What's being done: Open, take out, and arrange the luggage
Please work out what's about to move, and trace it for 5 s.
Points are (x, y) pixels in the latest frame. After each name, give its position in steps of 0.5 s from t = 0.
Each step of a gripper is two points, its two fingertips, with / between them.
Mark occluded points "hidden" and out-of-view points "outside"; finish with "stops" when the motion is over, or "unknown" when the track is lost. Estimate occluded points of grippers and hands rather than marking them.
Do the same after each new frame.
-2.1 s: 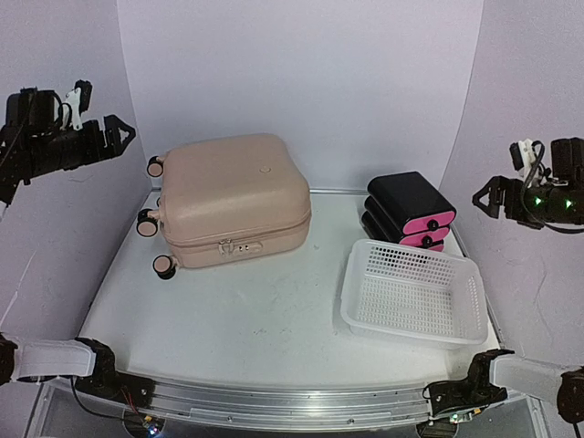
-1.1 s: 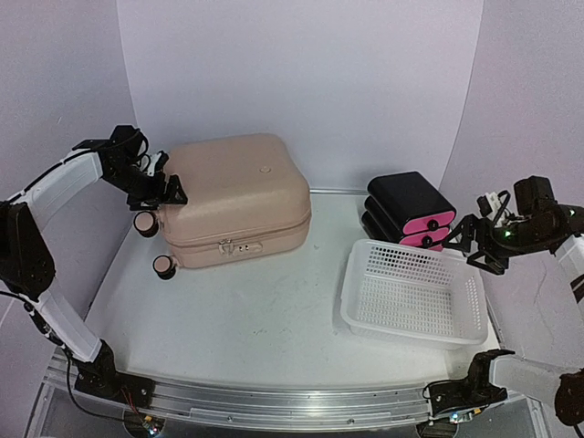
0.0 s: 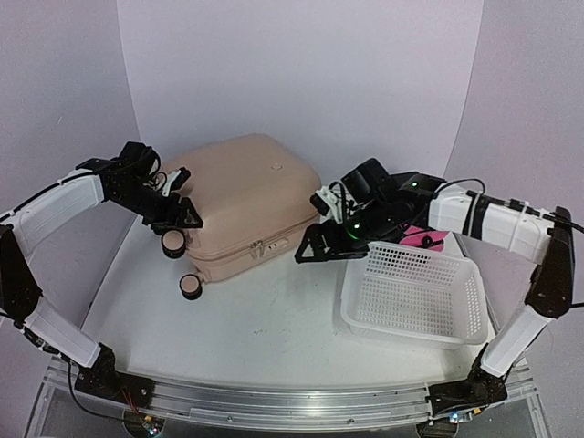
robot's left gripper: (185, 227)/(203, 226) (211, 251)/(228, 249) (215, 253)/(232, 249) stops
robot's right gripper: (298, 257)/(328, 256) (290, 254)/(310, 251) (281, 258)/(292, 255) (279, 250)/(285, 249) (284, 263)/(292, 262) (278, 251)/(284, 250) (276, 251)/(281, 250) (276, 252)/(280, 250) (276, 252)/(277, 252) (278, 254)/(279, 253) (265, 268)/(265, 268)

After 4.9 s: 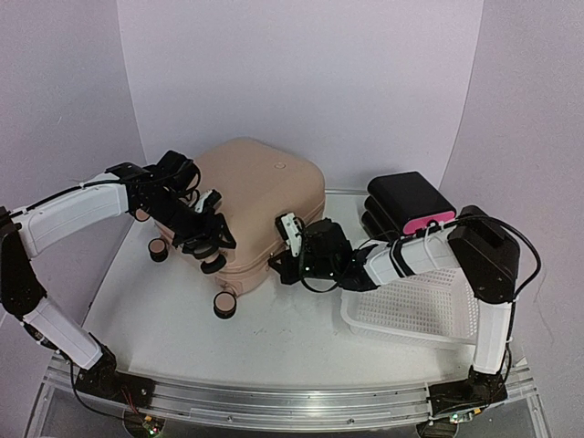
pink hard-shell suitcase: (242, 211) (244, 212) (245, 213) (245, 213) (245, 214) (247, 212) (249, 212) (250, 214) stops
robot's left gripper: (218, 253)/(236, 247) (220, 255)/(238, 249) (222, 255)/(239, 248) (219, 255)/(239, 248) (138, 195)/(169, 185) (145, 212)/(171, 209) (161, 238)/(171, 235) (167, 242)/(171, 239) (166, 243)/(170, 241) (137, 223)/(169, 214) (158, 233)/(175, 231)
robot's right gripper: (270, 264)/(270, 264) (240, 285)/(240, 285) (237, 285)/(237, 285) (241, 285)/(241, 285) (251, 282)/(251, 282) (264, 276)/(264, 276) (265, 278)/(265, 278) (246, 286)/(246, 286) (230, 284)/(230, 284) (243, 284)/(243, 284) (249, 277)/(249, 277)

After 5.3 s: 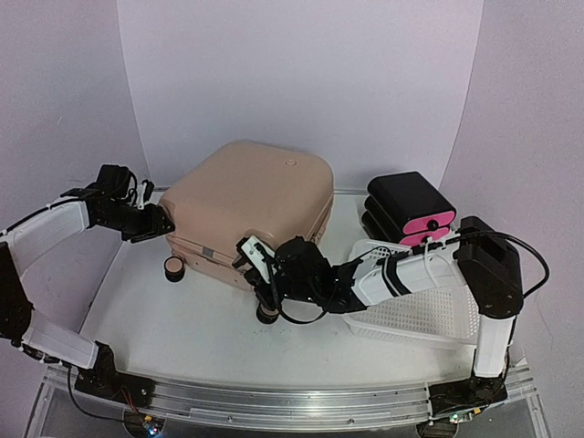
robot's left gripper: (158, 236)/(174, 231) (151, 244)/(165, 233) (153, 241)/(173, 232) (163, 256)/(187, 247) (178, 283)/(200, 277) (211, 294)/(229, 300) (230, 288)/(246, 294) (224, 295)/(240, 301) (223, 289)/(238, 295) (224, 288)/(239, 297) (231, 287)/(242, 295)
robot's right gripper: (249, 279)/(249, 279) (227, 309)/(254, 288) (293, 286)/(328, 263) (250, 263)/(292, 269) (234, 259)/(280, 265) (247, 259)/(272, 262) (249, 260)/(274, 262) (235, 265)/(279, 267) (244, 271)/(274, 273) (245, 273)/(272, 275) (241, 274)/(267, 279)

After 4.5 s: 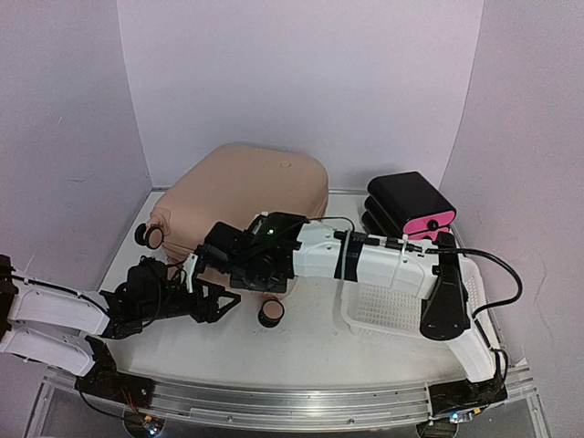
robot's left gripper: (224, 288)/(239, 297) (231, 287)/(242, 295) (243, 284)/(253, 289) (246, 281)/(253, 284) (250, 278)/(254, 280) (253, 277)/(253, 277) (199, 266)/(199, 266) (184, 269)/(185, 269) (167, 244)/(167, 244) (159, 250)/(170, 249) (164, 269)/(183, 264)
robot's right gripper: (245, 273)/(272, 275) (241, 274)/(267, 279) (242, 274)/(267, 278) (246, 273)/(270, 277) (248, 272)/(273, 277) (251, 272)/(274, 276) (276, 271)/(298, 271) (277, 261)/(297, 262) (285, 259)/(305, 259) (294, 258)/(314, 257) (314, 258)/(335, 251)

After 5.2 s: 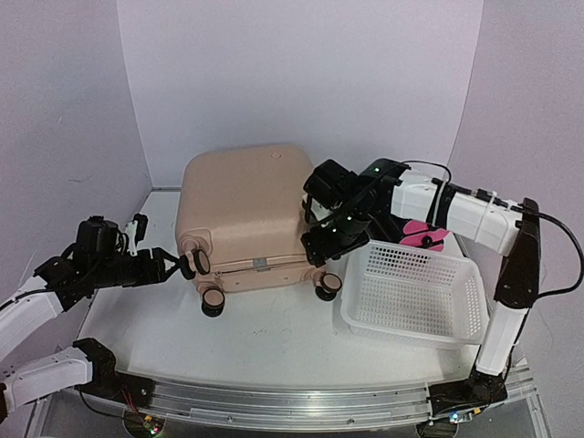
robot's left gripper: (159, 267)/(180, 263) (194, 261)/(204, 256) (166, 253)/(184, 248) (160, 272)/(180, 267) (174, 276)/(192, 272) (207, 282)/(218, 289) (203, 266)/(214, 273) (206, 269)/(211, 270) (198, 269)/(204, 269) (168, 244)/(181, 239) (186, 251)/(192, 248)
robot's right gripper: (310, 261)/(339, 247) (238, 279)/(266, 268) (207, 287)/(245, 272) (213, 279)/(230, 270) (210, 269)/(233, 250) (237, 265)/(272, 245) (245, 279)/(263, 267) (235, 277)/(250, 267) (234, 271)/(245, 266) (237, 267)/(239, 266) (226, 271)/(226, 271)

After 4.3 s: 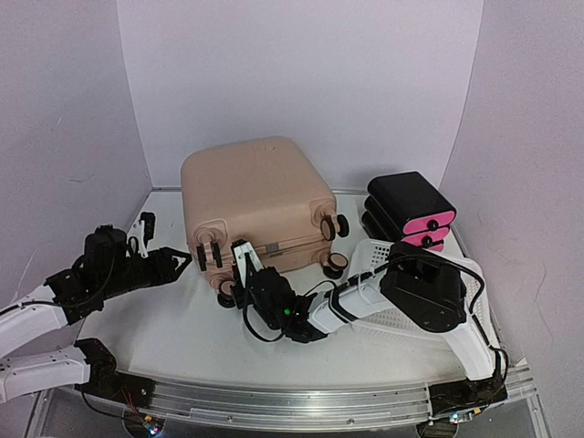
robot's left gripper: (175, 259)/(188, 256) (180, 249)/(188, 245) (192, 257)/(197, 255) (200, 266)/(205, 263) (208, 267)/(217, 266) (192, 269)/(204, 267) (150, 227)/(169, 218) (182, 215)/(196, 205) (179, 215)/(193, 209) (151, 233)/(170, 224) (172, 286)/(187, 282)
robot's right gripper: (235, 267)/(241, 265) (231, 269)/(231, 269) (218, 271)/(218, 271) (213, 271)/(213, 271) (210, 273)/(210, 273) (211, 273)/(211, 273) (211, 273)/(211, 273) (206, 274)/(206, 274) (196, 271)/(196, 271) (179, 305)/(201, 286) (226, 276)/(262, 252)

